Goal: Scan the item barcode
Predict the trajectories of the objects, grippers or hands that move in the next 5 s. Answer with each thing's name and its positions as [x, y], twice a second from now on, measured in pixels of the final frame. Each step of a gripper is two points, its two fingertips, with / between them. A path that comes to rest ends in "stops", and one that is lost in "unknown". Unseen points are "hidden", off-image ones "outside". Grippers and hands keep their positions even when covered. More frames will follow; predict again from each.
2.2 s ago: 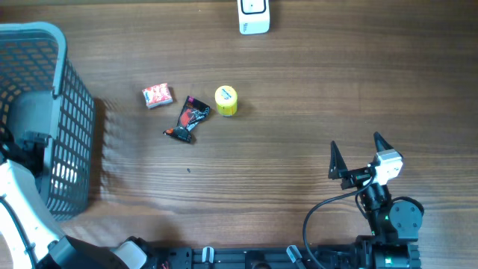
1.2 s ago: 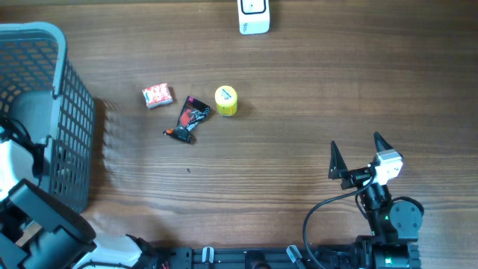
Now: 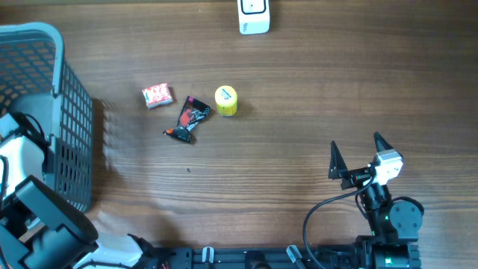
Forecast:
green-labelled tin can: hidden hidden hidden [63, 83] [101, 91] [164, 106] [210, 119] [227, 130] [229, 142] [227, 162] [228, 166]
robot's left gripper: [67, 183]/[74, 160] [30, 156]/[37, 130] [9, 137]/[14, 107] [31, 101]/[35, 74] [103, 85]/[114, 63] [169, 93]/[188, 77] [199, 123]/[223, 115] [217, 123]/[241, 128] [222, 136]/[242, 146] [220, 158]/[238, 169] [223, 149]/[242, 170]

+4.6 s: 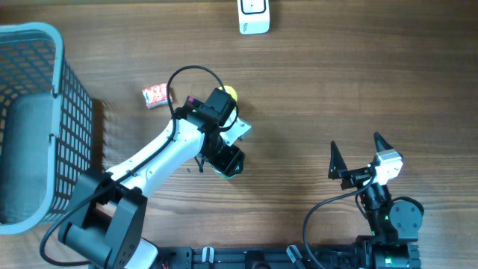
robot's left gripper: [221, 158]/[238, 170] [223, 147]/[242, 170] [215, 123]/[245, 138] [134, 98]/[175, 76] [85, 128]/[127, 97] [71, 143]/[112, 108] [70, 147]/[111, 113] [45, 165]/[86, 126] [31, 187]/[63, 140] stops
robot's right gripper: [333, 142]/[373, 133] [333, 142]/[373, 133] [333, 142]/[373, 133] [333, 142]/[373, 133] [315, 132]/[347, 119] [296, 76]/[320, 75] [233, 129]/[258, 105] [227, 156]/[247, 128] [217, 177]/[233, 147] [221, 183]/[236, 154] [225, 181]/[242, 153]

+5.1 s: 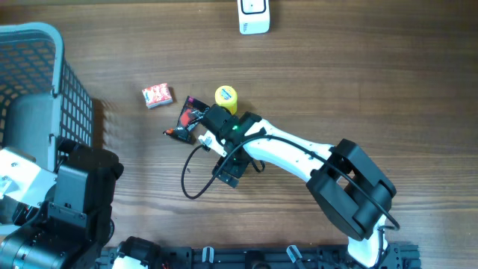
green-labelled tin can: hidden hidden hidden hidden hidden [226, 155] hidden [213, 164] stops
robot's left gripper: [30, 188]/[62, 141] [31, 188]/[62, 141] [31, 188]/[62, 141] [31, 188]/[62, 141] [31, 188]/[62, 141] [31, 188]/[62, 141] [31, 188]/[62, 141] [32, 188]/[63, 141] [9, 168]/[42, 119] [5, 173]/[37, 123] [7, 173]/[39, 124]
robot's right gripper: [226, 179]/[243, 151] [217, 167]/[236, 138] [214, 159]/[234, 130] [214, 160]/[235, 133] [213, 163]/[237, 137] [204, 173]/[230, 149] [199, 186]/[225, 161] [177, 150]/[214, 143] [187, 152]/[224, 159] [195, 157]/[229, 170] [194, 161]/[226, 174]

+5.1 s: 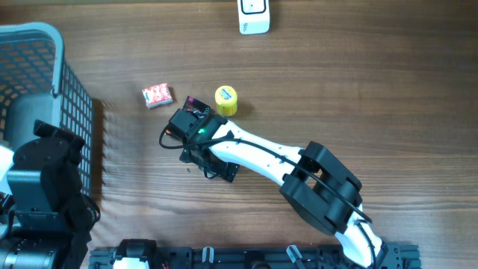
green-labelled tin can: [213, 164] [213, 164] [214, 164] [217, 164] [218, 165] [208, 157] [207, 139] [221, 134] [229, 158] stops
small yellow bottle: [226, 101] [226, 101] [226, 101] [226, 101] [226, 103] [225, 102] [226, 97] [227, 93] [225, 83] stops
robot's left gripper: [7, 173]/[40, 124] [9, 173]/[42, 124] [9, 173]/[42, 124] [17, 173]/[51, 126] [25, 169]/[60, 123] [31, 162]/[66, 119] [31, 162]/[66, 119] [33, 162]/[68, 119] [33, 163]/[68, 120] [34, 167]/[70, 124] [34, 167]/[70, 124]
robot's right gripper: [195, 160]/[226, 175] [197, 160]/[226, 176] [202, 163]/[225, 173] [204, 163]/[228, 172] [203, 166]/[227, 174] [197, 164]/[220, 173] [182, 123]/[208, 126] [203, 80]/[231, 75] [218, 112]/[255, 110] [213, 145]/[245, 157] [218, 153]/[249, 167]

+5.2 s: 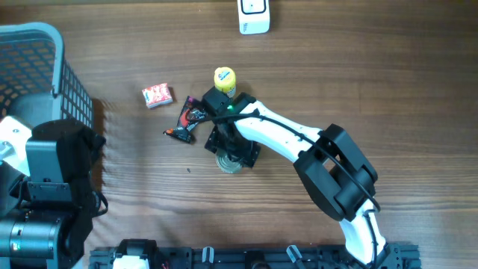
robot's left gripper: [34, 167]/[70, 124] [35, 167]/[71, 124] [35, 168]/[71, 125] [37, 168]/[73, 125] [37, 168]/[73, 125] [37, 168]/[73, 125] [37, 168]/[73, 125] [37, 168]/[73, 125] [38, 166]/[74, 124] [45, 161]/[81, 121] [45, 161]/[82, 121]
robot's right gripper: [217, 153]/[244, 165] [210, 159]/[236, 169] [213, 160]/[238, 171] [219, 159]/[244, 165] [216, 157]/[250, 158] [221, 155]/[246, 153] [227, 147]/[252, 145] [240, 108]/[265, 105] [243, 55]/[268, 52] [245, 6]/[271, 4] outside

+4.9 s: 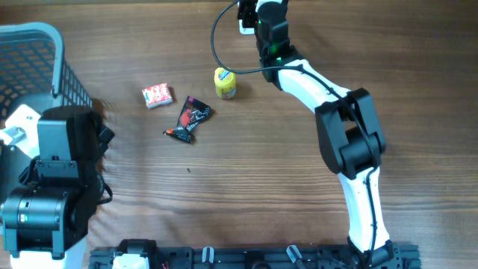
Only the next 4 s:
green-labelled tin can: hidden hidden [250, 6] [245, 9] hidden hidden hidden [431, 101] [421, 106]
robot's left gripper: [45, 161]/[82, 121] [45, 161]/[82, 121] [46, 164]/[83, 124] [46, 165]/[83, 125] [46, 166]/[83, 127] [50, 168]/[87, 129] stops
robot's right gripper: outside outside [240, 3]/[265, 0] [237, 6]/outside [279, 3]/outside [317, 33]/[342, 25] [401, 59]/[428, 63] [414, 98]/[435, 114] [408, 98]/[432, 122]

